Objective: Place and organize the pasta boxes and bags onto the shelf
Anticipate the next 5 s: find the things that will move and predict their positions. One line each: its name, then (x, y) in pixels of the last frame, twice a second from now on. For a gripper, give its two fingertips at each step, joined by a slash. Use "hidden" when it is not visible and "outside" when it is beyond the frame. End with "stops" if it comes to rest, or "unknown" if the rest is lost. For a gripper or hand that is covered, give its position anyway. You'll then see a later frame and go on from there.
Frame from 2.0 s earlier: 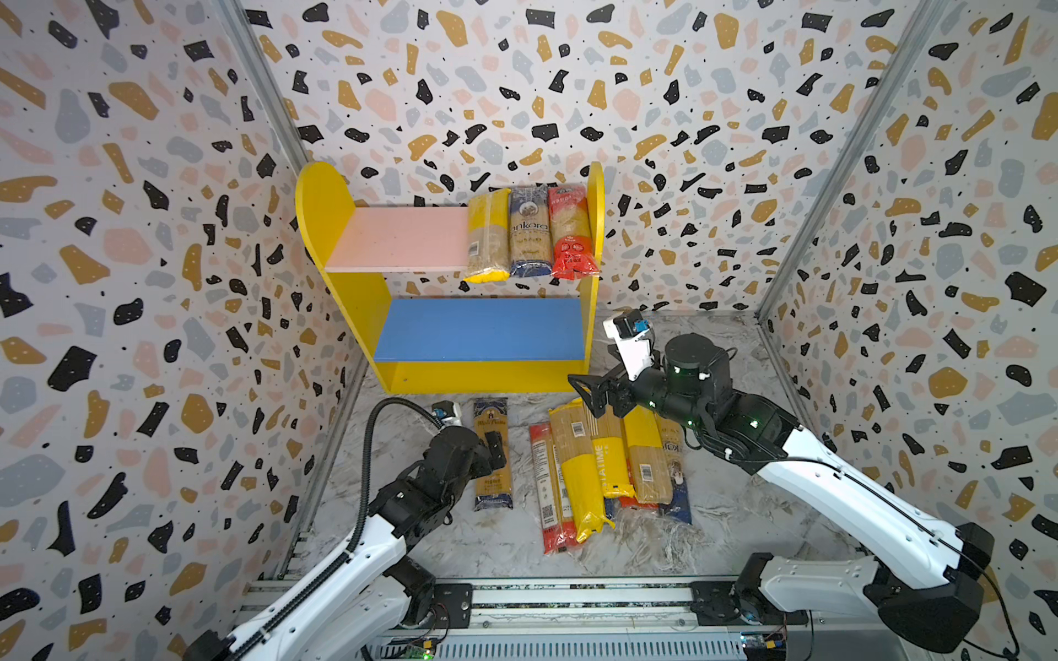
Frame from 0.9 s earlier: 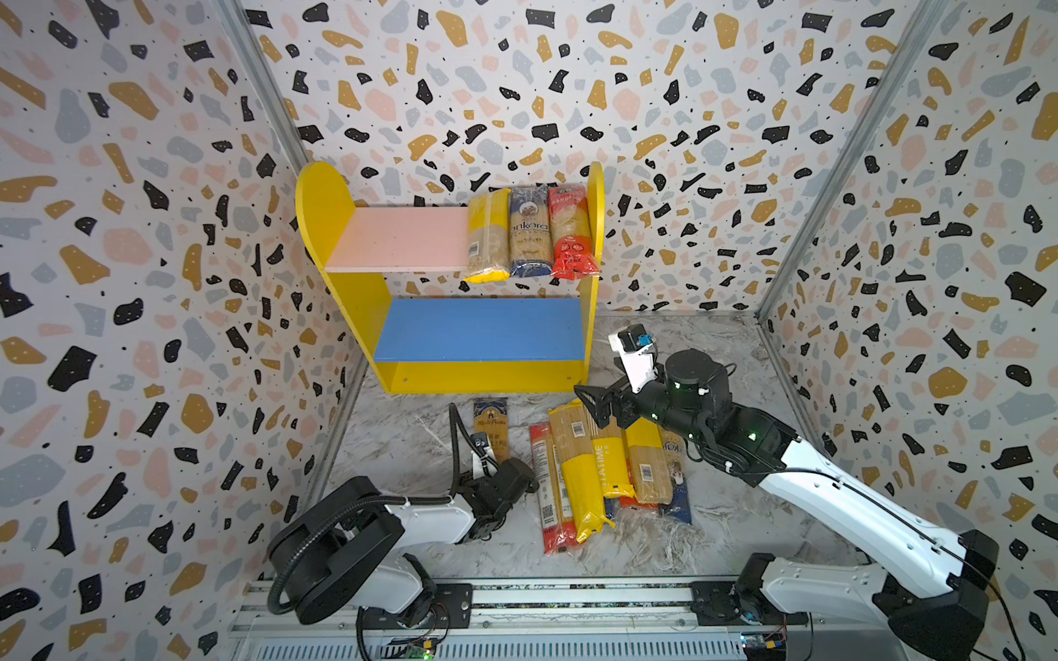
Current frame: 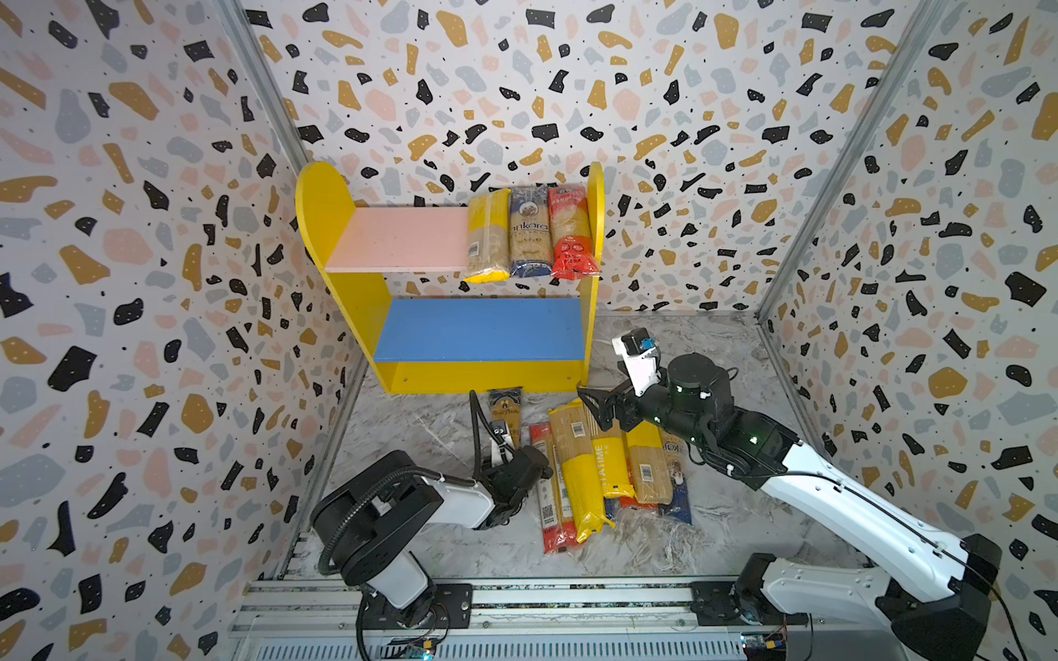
blue-ended spaghetti bag: (506, 443) (511, 454) (486, 462) (487, 458) (493, 447) (501, 423) (489, 411) (461, 381) (433, 334) (461, 263) (423, 203)
robot's left gripper: (499, 462)/(519, 458) (500, 466)/(521, 464) (474, 472)/(494, 470) (476, 470)/(494, 468) (484, 459)/(500, 457) (494, 432)/(509, 431) (478, 422)/(493, 421) (450, 407)/(465, 407) (432, 356)/(451, 356) (447, 284)/(470, 285) (419, 224)/(440, 222)
robot's right gripper: (580, 386)/(618, 363) (582, 386)/(620, 363) (581, 385)/(618, 363) (579, 384)/(615, 362) (579, 382)/(615, 359) (584, 366)/(622, 344) (590, 357)/(629, 334) (587, 343)/(627, 319) (587, 335)/(627, 309) (596, 322)/(637, 296) (593, 316)/(635, 292)

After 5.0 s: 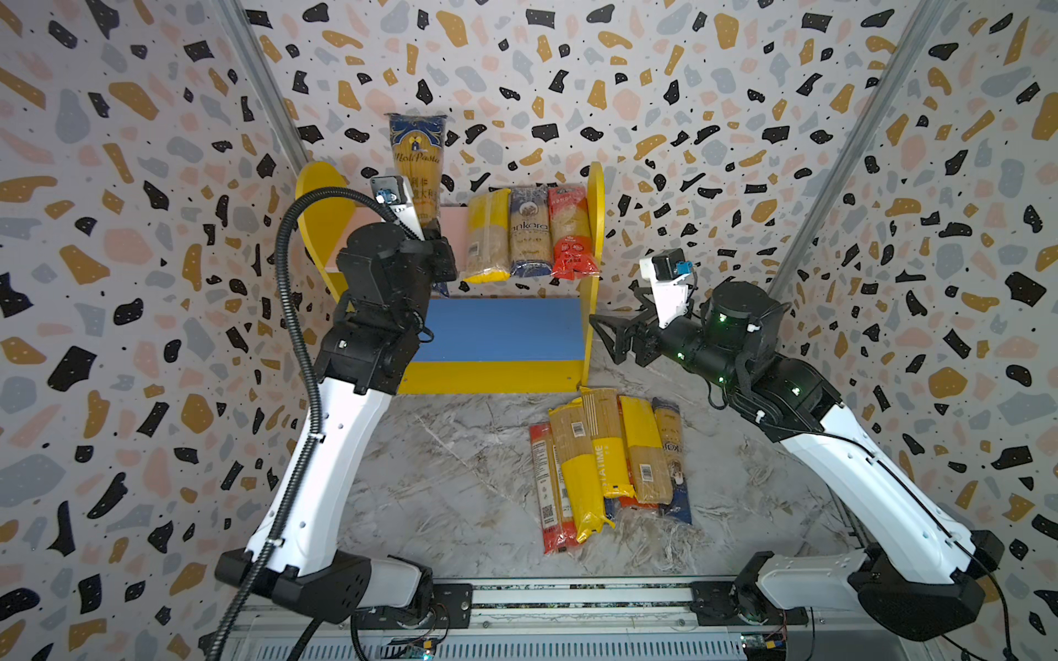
blue-ended spaghetti bag: (423, 203) (434, 200) (440, 200) (445, 207) (448, 212) (445, 229) stops
robot's left gripper: (419, 224)/(440, 222) (432, 211)/(450, 209) (433, 214)/(451, 212) (438, 220)/(455, 218) (443, 225)/(460, 222) (432, 203)/(462, 199) (421, 239)/(454, 232) (454, 343)/(489, 337) (535, 453)/(568, 453) (559, 472)/(595, 472) (568, 484)/(605, 484)
robot's right gripper: (593, 316)/(635, 292) (600, 311)/(643, 289) (605, 312)/(648, 294) (611, 308)/(653, 292) (612, 308)/(653, 292) (606, 314)/(644, 296) (605, 323)/(642, 303) (613, 368)/(647, 349) (621, 434)/(655, 417) (641, 484)/(675, 476) (643, 486)/(677, 478)

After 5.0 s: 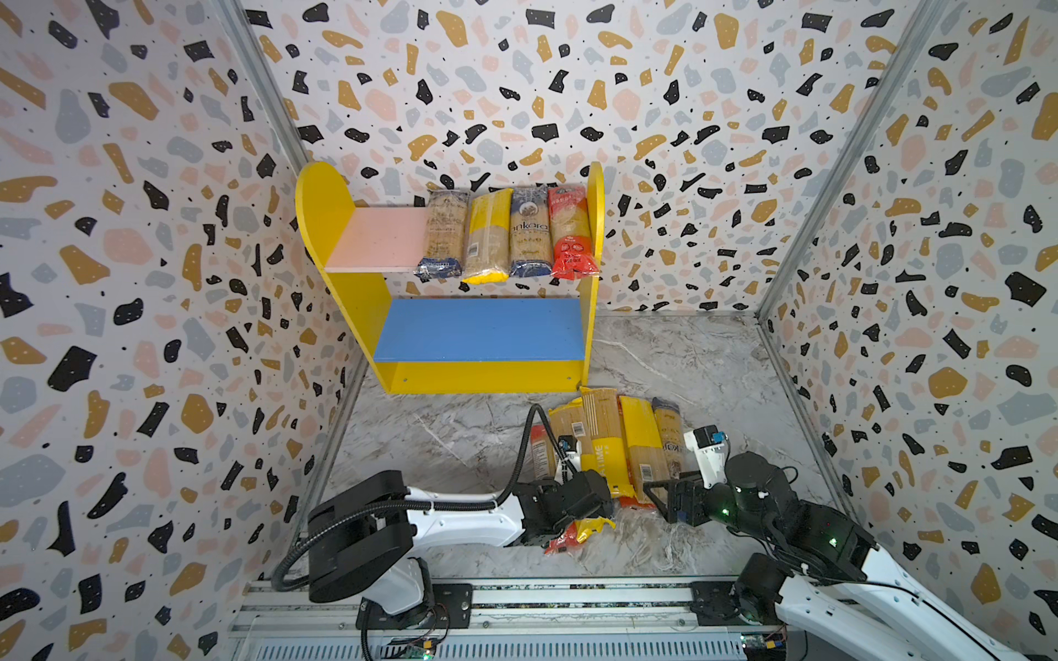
yellow spaghetti bag with barcode: (579, 468) (581, 467) (577, 469) (565, 456) (522, 428) (463, 392) (402, 321) (407, 217) (404, 190) (399, 193) (396, 203)
robot's left gripper: (568, 484)/(605, 484) (584, 486)/(612, 487) (583, 487)/(598, 487) (560, 475)/(572, 477) (518, 455)/(529, 457) (464, 429)/(477, 430) (413, 372)/(429, 371) (413, 295)/(433, 294) (408, 227)/(426, 227) (374, 225)/(390, 225) (391, 238)/(404, 238)
robot's right gripper: (643, 486)/(677, 478) (646, 485)/(680, 477) (644, 483)/(679, 476) (629, 470)/(665, 462) (609, 443)/(644, 431) (599, 425)/(634, 410) (595, 413)/(631, 395) (595, 400)/(631, 380) (606, 386)/(642, 369) stops

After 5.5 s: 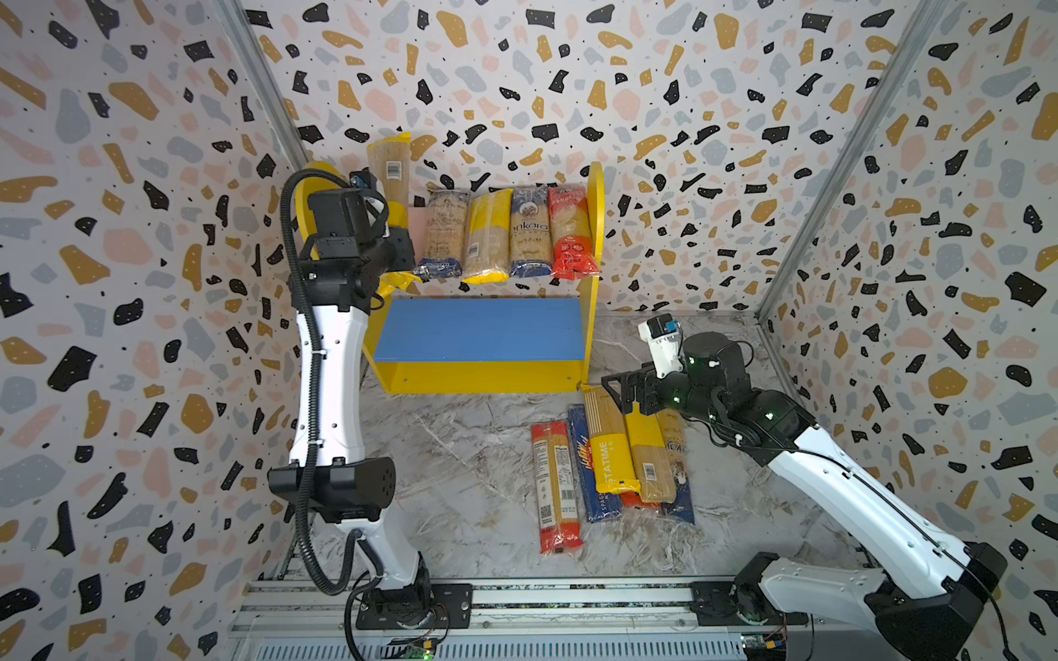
yellow spaghetti bag with barcode: (392, 213) (402, 236) stops
red spaghetti bag: (555, 486) (555, 486) (555, 486) (555, 486) (555, 486) (555, 486) (552, 479) (548, 470) stops
robot's left gripper: (396, 239)/(410, 238) (383, 216)/(420, 214) (364, 240)/(408, 234) (423, 327)/(458, 323) (515, 443)/(548, 448) (538, 491)/(572, 500) (541, 505)/(578, 514) (534, 487)/(564, 490) (514, 488)/(557, 492) (521, 489)/(563, 491) (524, 481)/(563, 482)
robot's right gripper: (602, 379)/(640, 367) (604, 377)/(642, 366) (607, 376)/(645, 364) (616, 391)/(653, 377) (625, 416)/(662, 404) (625, 423)/(661, 412) (625, 428)/(661, 416) (630, 427)/(666, 415) stops

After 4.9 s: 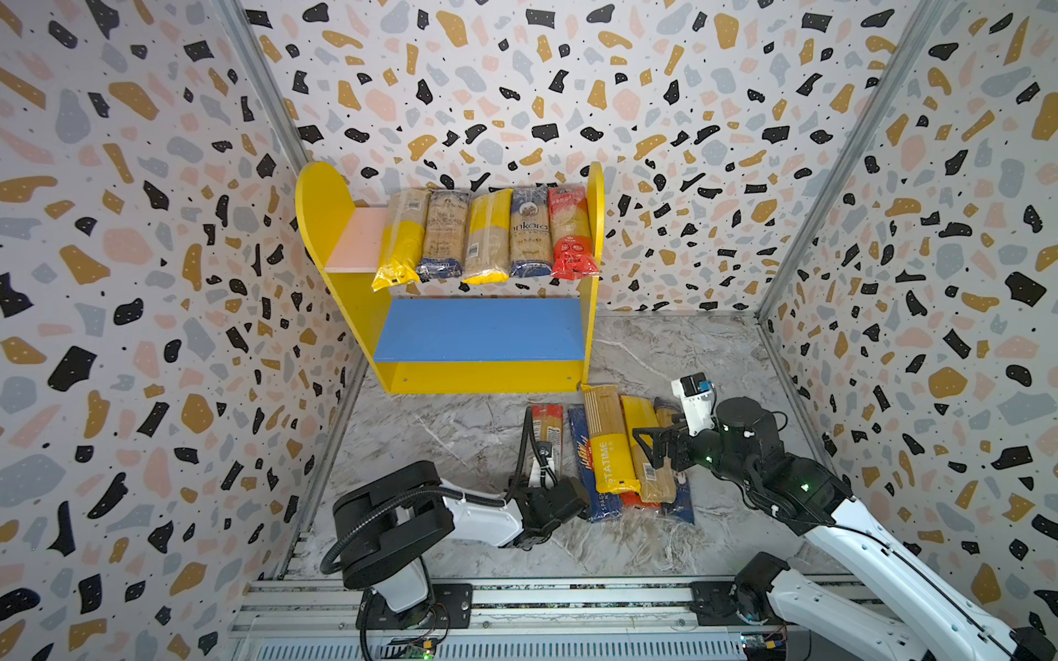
red spaghetti bag: (546, 466) (544, 462) (537, 467) (514, 472) (509, 458) (517, 428) (521, 377) (513, 302) (477, 229) (431, 216) (384, 203)
robot's left gripper: (523, 483)/(565, 485) (533, 478)/(554, 477) (531, 482)/(544, 481) (500, 487)/(514, 488) (497, 472)/(510, 474) (507, 444)/(521, 448) (506, 408)/(521, 414) (493, 335)/(512, 342) (453, 226)/(475, 229) (361, 207)/(380, 206) (357, 213)/(373, 212)
robot's right gripper: (634, 430)/(670, 418) (636, 430)/(673, 419) (636, 430)/(673, 419) (631, 425)/(668, 414) (625, 412)/(662, 400) (626, 391)/(664, 377) (627, 384)/(665, 370) (624, 374)/(663, 359) (619, 364)/(658, 348) (622, 351)/(662, 336) (620, 352)/(660, 340)

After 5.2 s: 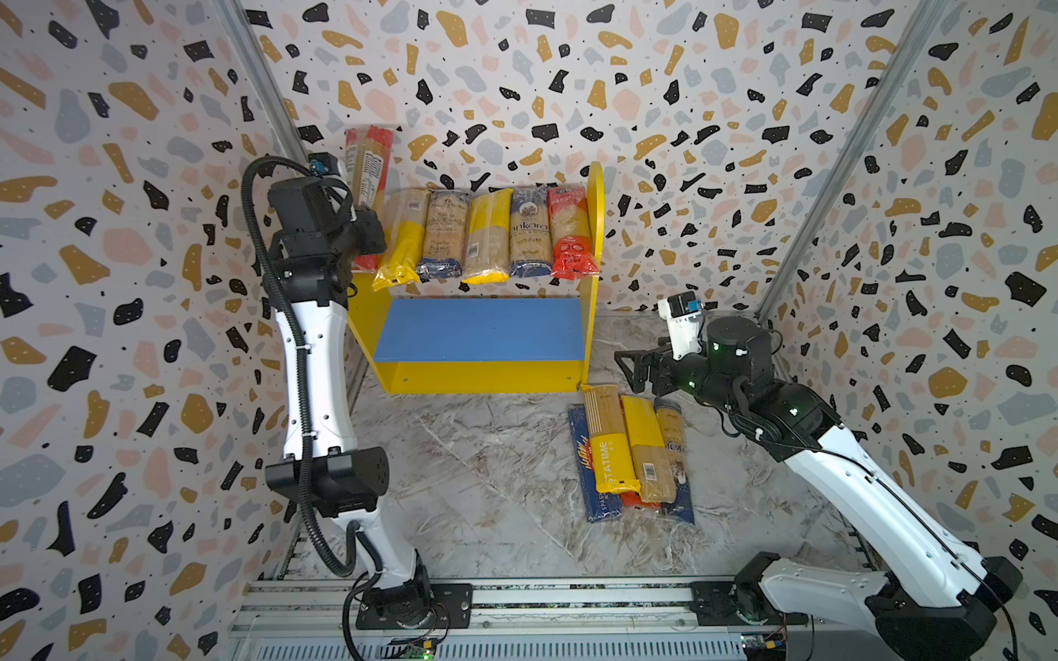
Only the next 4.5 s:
red spaghetti bag: (365, 198) (365, 218) (364, 233) stops
robot's left gripper: (362, 215)/(378, 214) (360, 224)/(376, 222) (331, 203)/(376, 198) (328, 205)/(376, 199) (376, 240)/(424, 235) (475, 343)/(514, 344) (568, 428)/(604, 437) (597, 448)/(634, 457) stops
robot's right gripper: (617, 353)/(658, 341) (616, 352)/(657, 341) (616, 349)/(657, 339) (621, 349)/(662, 338) (632, 373)/(672, 362) (643, 404)/(683, 395) (650, 416)/(689, 409) (662, 419)/(704, 414) stops

